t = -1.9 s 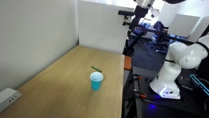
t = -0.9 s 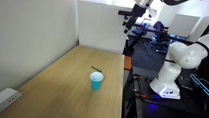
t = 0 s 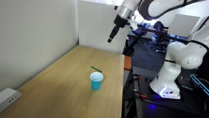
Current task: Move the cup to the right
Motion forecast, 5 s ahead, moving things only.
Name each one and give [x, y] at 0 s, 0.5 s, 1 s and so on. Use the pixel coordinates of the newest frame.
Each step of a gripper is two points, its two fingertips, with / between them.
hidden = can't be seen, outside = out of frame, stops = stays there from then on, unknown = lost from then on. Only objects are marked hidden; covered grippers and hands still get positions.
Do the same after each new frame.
gripper: [111, 37]/[109, 41] [109, 44]/[107, 49] [105, 51]/[103, 56] [101, 57]/[99, 63] [100, 61]/[98, 67] [100, 62]/[98, 68] [99, 64]/[97, 70] [96, 67]/[94, 73] [97, 70]/[95, 76] [96, 74]/[96, 77] [95, 75]/[95, 76]

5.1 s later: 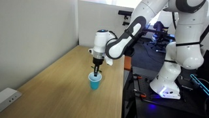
blue plastic cup: [95, 80] [94, 76] [94, 69] [96, 64] [98, 61] [101, 58] [104, 56] [104, 55] [107, 52] [107, 51] [106, 53]
gripper: [95, 75]/[95, 76] [95, 72]/[95, 72] [95, 65]/[95, 65] [97, 60]/[97, 60] [100, 58]/[100, 58] [104, 56]/[104, 56] [107, 53]/[107, 53] [107, 53]/[107, 53] [111, 50]/[110, 50] [111, 49]/[111, 49] [110, 51]/[110, 51]

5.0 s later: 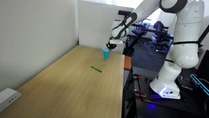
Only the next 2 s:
gripper: [110, 51]/[110, 51] [109, 52]/[108, 52] [111, 52]/[106, 51] [113, 51]/[106, 50] [115, 48]/[109, 47]

